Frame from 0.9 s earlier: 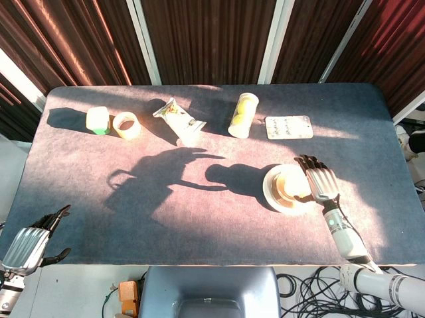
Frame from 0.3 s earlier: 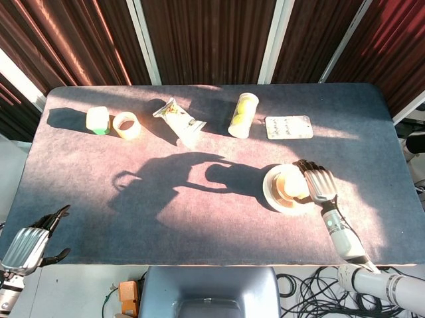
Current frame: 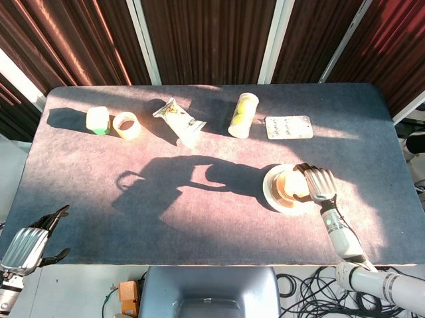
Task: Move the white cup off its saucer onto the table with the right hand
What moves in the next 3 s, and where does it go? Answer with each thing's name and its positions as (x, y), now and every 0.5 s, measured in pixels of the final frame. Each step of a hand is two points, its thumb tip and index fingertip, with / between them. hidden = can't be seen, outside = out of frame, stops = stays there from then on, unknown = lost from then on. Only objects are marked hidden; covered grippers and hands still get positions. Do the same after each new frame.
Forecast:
white cup: (296, 184) (295, 185) (281, 189) (233, 202) (207, 207) (207, 199) (207, 199)
right robot hand: (294, 195)/(293, 170) (293, 193)/(295, 178) (278, 196)/(280, 183) (231, 207)/(232, 195) (209, 217)/(203, 195) (233, 220)/(226, 178) (301, 216)/(304, 172)

